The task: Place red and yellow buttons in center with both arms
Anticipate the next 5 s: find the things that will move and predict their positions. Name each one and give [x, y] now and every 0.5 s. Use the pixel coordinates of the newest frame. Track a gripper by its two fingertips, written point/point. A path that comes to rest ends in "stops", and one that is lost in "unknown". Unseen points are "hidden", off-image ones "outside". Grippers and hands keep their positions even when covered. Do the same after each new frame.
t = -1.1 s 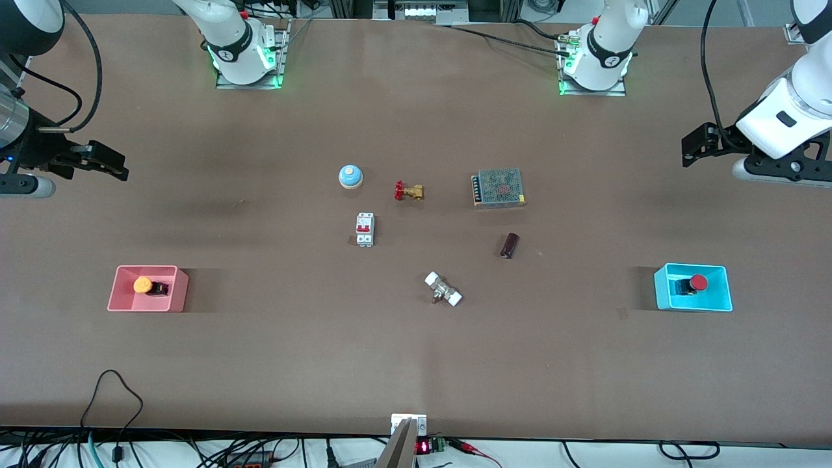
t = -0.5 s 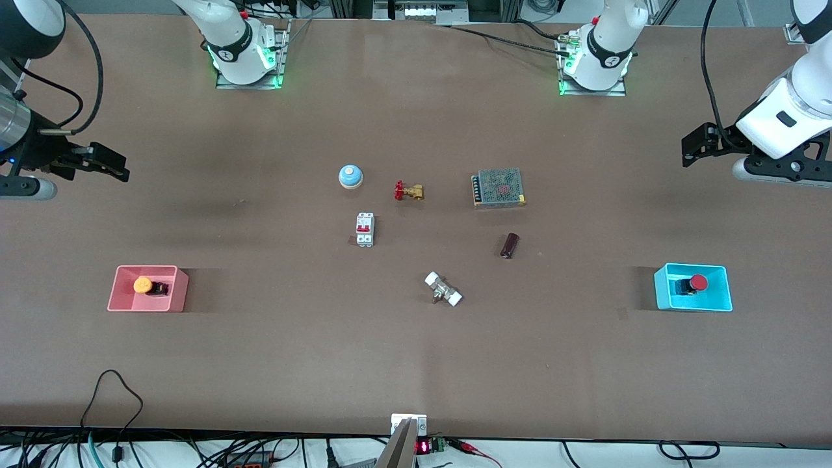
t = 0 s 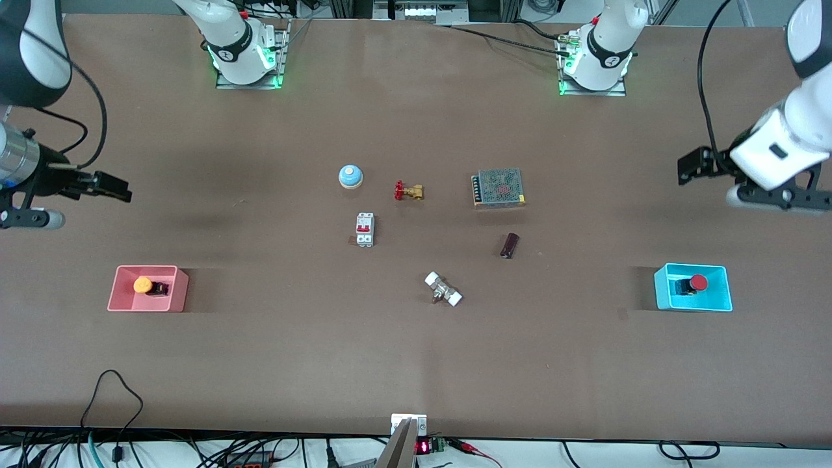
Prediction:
yellow push button: [150, 286] [150, 286] [150, 286] [150, 286] [150, 286] [150, 286] [150, 286] [150, 286] [145, 286] [143, 263] [187, 247]
red push button: [694, 283] [694, 283] [694, 283] [694, 283] [694, 283] [694, 283] [694, 275] [692, 258] [646, 244] [595, 239] [575, 239]
robot's left gripper: [681, 181]/[733, 186] [705, 230]/[754, 231] [692, 281]/[734, 280] [685, 291]/[722, 292] [675, 286]/[708, 287] [677, 285]/[696, 286] [694, 291]/[707, 292] [701, 268]/[716, 269] [636, 246]/[651, 247] [590, 241]/[604, 241] [569, 243]/[582, 243]
robot's right gripper: [80, 196]/[127, 198] [80, 234]/[123, 238] [99, 265]/[139, 268] [108, 282]/[147, 284] [115, 287]/[154, 286] [123, 289]/[160, 287] [127, 289]/[164, 287] [140, 289]/[160, 288] [140, 291]/[156, 289] [123, 273]/[141, 270] [201, 251]/[218, 251]

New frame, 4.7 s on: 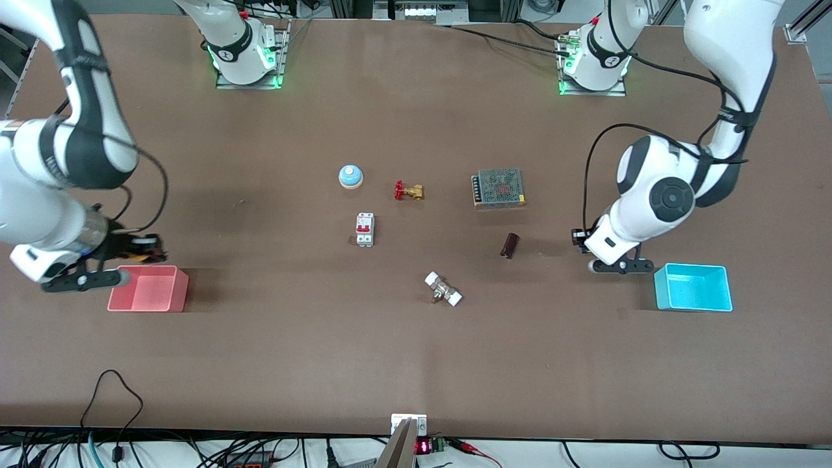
yellow push button: [147, 251] [210, 245] [266, 240] [272, 240] stops
red push button: [582, 239] [570, 239] stops
robot's left gripper: [580, 244]/[593, 243] [562, 242]/[574, 242] [555, 243]/[567, 242] [549, 245]/[574, 243] [556, 241]/[591, 238] [580, 228]/[620, 225] [602, 212]/[647, 208] [623, 207]/[670, 205] [657, 187]/[706, 189] [688, 182]/[740, 187] [687, 175]/[738, 181]
robot's right gripper: [139, 258]/[157, 256] [235, 252]/[251, 252] [260, 244]/[275, 243] [266, 244]/[280, 243] [267, 245]/[282, 243] [264, 245]/[285, 243] [250, 255]/[285, 254] [192, 236]/[233, 241] [94, 198]/[139, 207] [73, 168]/[120, 175] [73, 167]/[121, 174]

